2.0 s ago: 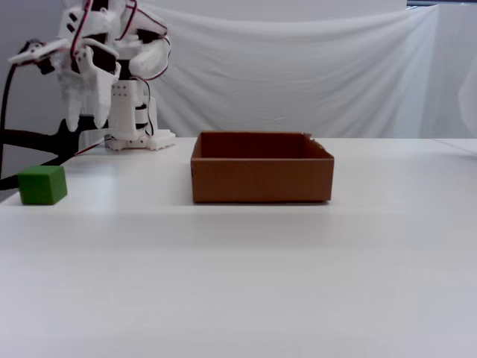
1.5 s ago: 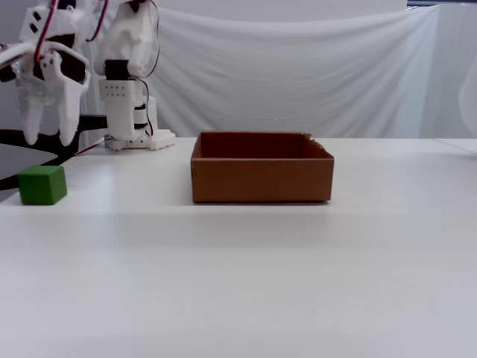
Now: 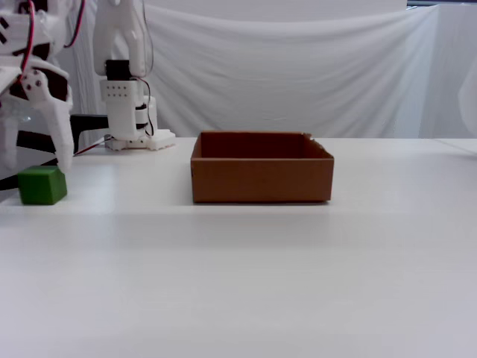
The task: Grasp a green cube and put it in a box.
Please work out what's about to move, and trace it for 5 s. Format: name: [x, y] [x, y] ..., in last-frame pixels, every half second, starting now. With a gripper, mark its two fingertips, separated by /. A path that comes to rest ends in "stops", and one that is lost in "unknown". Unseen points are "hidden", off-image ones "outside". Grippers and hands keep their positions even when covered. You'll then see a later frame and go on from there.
green cube: [43, 185] [43, 185] [43, 185] [43, 185] [43, 184] [95, 168] [161, 148] [226, 127] [250, 145] [255, 157] [254, 159]
gripper: [10, 168]/[65, 172] [17, 178]/[74, 180] [18, 182]/[68, 186] [18, 184]/[63, 189] [21, 182]/[63, 189] [75, 167]/[115, 172] [142, 149]/[179, 151] [209, 131]/[244, 129] [233, 147]/[266, 146] [210, 151]/[241, 150] [163, 141]/[193, 140]

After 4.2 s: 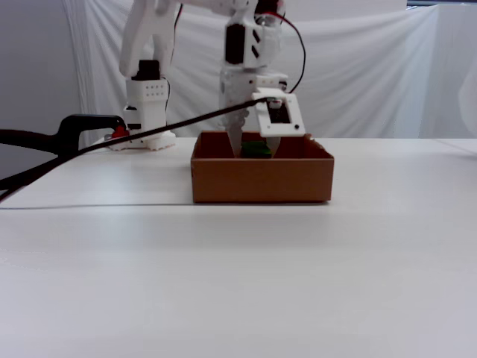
gripper: [238, 157]/[271, 157] [191, 147]/[222, 146] [145, 137]/[173, 136] [106, 132]/[132, 130] [98, 146]/[122, 142] stops

